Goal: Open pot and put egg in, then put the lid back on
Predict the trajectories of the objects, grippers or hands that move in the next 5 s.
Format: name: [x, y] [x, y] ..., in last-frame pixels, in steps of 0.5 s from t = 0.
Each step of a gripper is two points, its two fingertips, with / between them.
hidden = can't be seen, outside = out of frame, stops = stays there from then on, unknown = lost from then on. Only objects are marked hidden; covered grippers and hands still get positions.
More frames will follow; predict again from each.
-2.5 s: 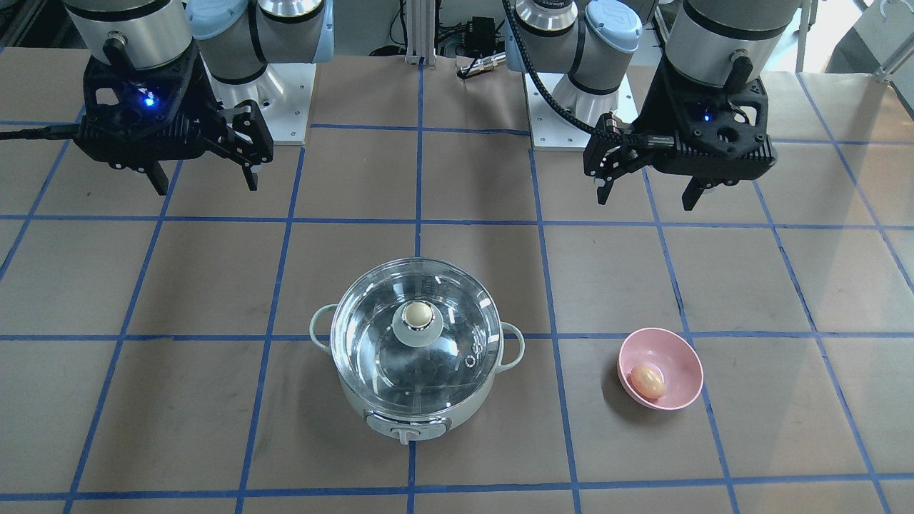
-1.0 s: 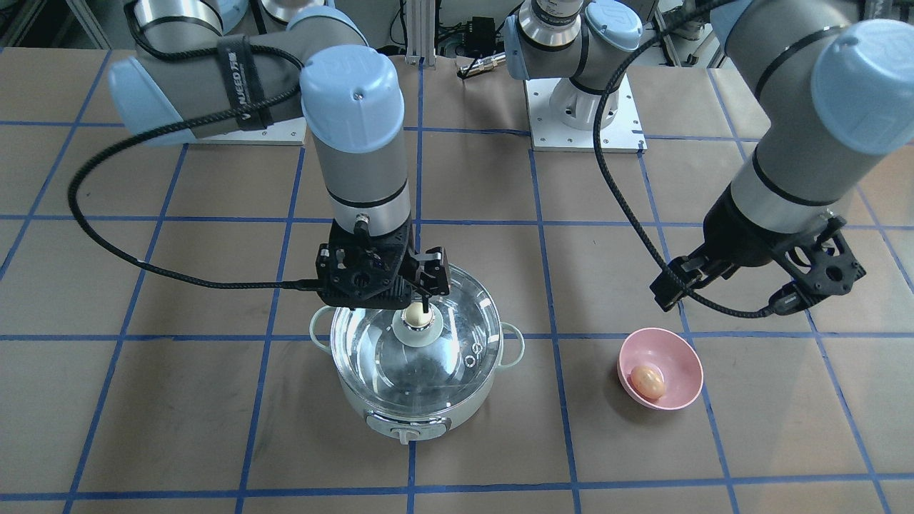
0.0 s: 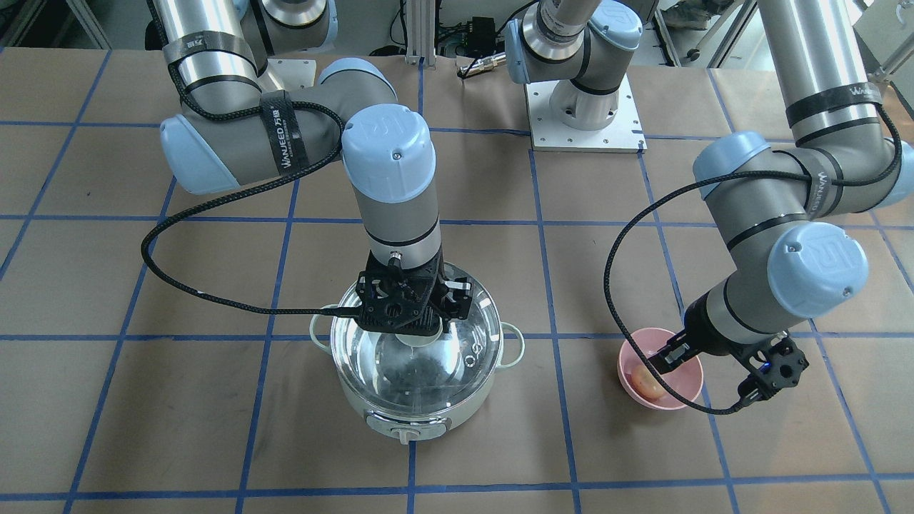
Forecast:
glass pot lid: [416, 334] [346, 328] [277, 322] [205, 316] [126, 311] [126, 306] [127, 301] [128, 297] [129, 295] [132, 295] [137, 296]
brown egg: [647, 380] [647, 380] [647, 380] [648, 379] [650, 374] [650, 372] [650, 371] [652, 365] [657, 348] [634, 337] [551, 336]
robot's left gripper: [686, 340]/[656, 364] [681, 351]/[655, 372] [679, 359]/[653, 380] [673, 361]/[649, 381] [669, 364]/[647, 381] [668, 363]/[643, 383] [665, 364]/[641, 383] [662, 362]/[643, 377] [670, 341]/[650, 357] [650, 322]/[629, 340] [528, 306]/[504, 323]
robot's right gripper: [449, 329]/[401, 325] [441, 327]/[407, 326] [372, 307]/[332, 307] [189, 303]/[144, 306] [149, 301]/[104, 304] [153, 296]/[108, 299] [151, 288]/[106, 292] [149, 287]/[104, 292] [151, 284]/[105, 289] [154, 283]/[110, 288] [161, 287]/[116, 292]

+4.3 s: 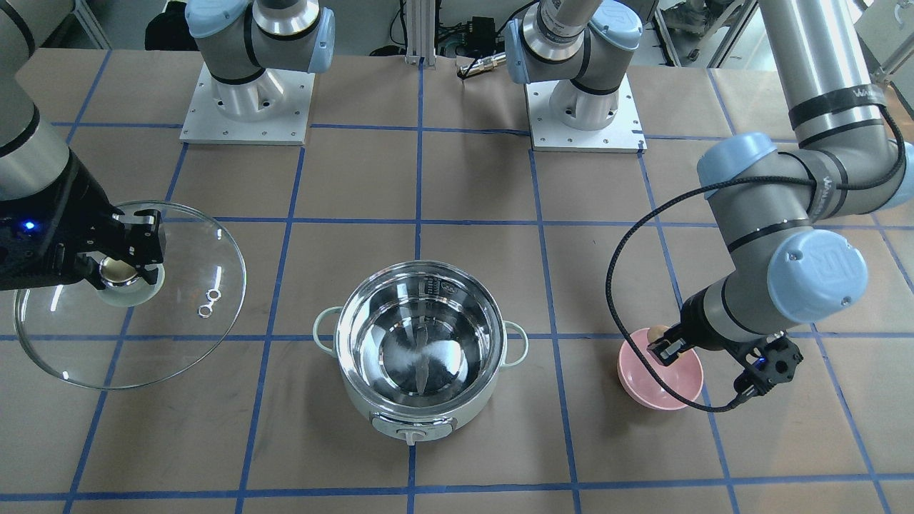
glass pot lid: [130, 294] [135, 296] [140, 297] [145, 298] [146, 297] [148, 296] [204, 301] [379, 319] [408, 327] [420, 329] [420, 329]
brown egg: [661, 337] [578, 336] [495, 335] [434, 336] [432, 343] [431, 350] [429, 355] [427, 353] [426, 356] [430, 355] [434, 353]
robot's left gripper: [670, 330]/[650, 347] [573, 309]/[549, 326] [468, 317]/[442, 332] [433, 330]/[408, 344] [445, 321]/[400, 346] [506, 315]/[445, 331] [619, 287]/[548, 291] [644, 238]/[570, 238] [668, 231]/[596, 233] [667, 223]/[598, 225] [664, 222]/[596, 224]
robot's right gripper: [154, 283]/[109, 288] [157, 285]/[113, 290] [165, 288]/[121, 293] [165, 288]/[122, 293] [166, 288]/[123, 294] [168, 285]/[124, 290] [250, 280]/[208, 280] [396, 307]/[359, 308] [435, 324]/[400, 325] stops

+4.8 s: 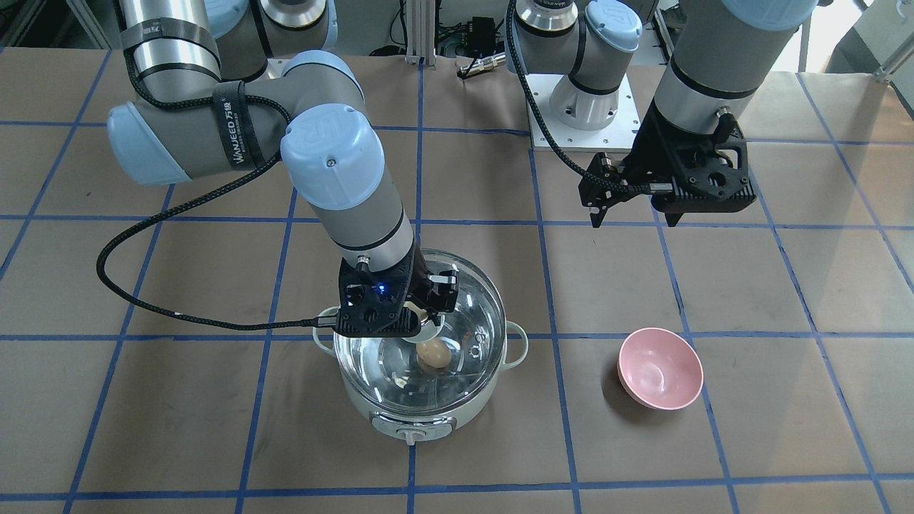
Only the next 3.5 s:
robot's right gripper: [438, 322]/[404, 323] [438, 323]/[404, 323] [442, 319]/[396, 321] [380, 303]/[310, 311] [230, 229]/[147, 239] [215, 215]/[130, 219] [255, 209]/[171, 210] [269, 206]/[187, 209]

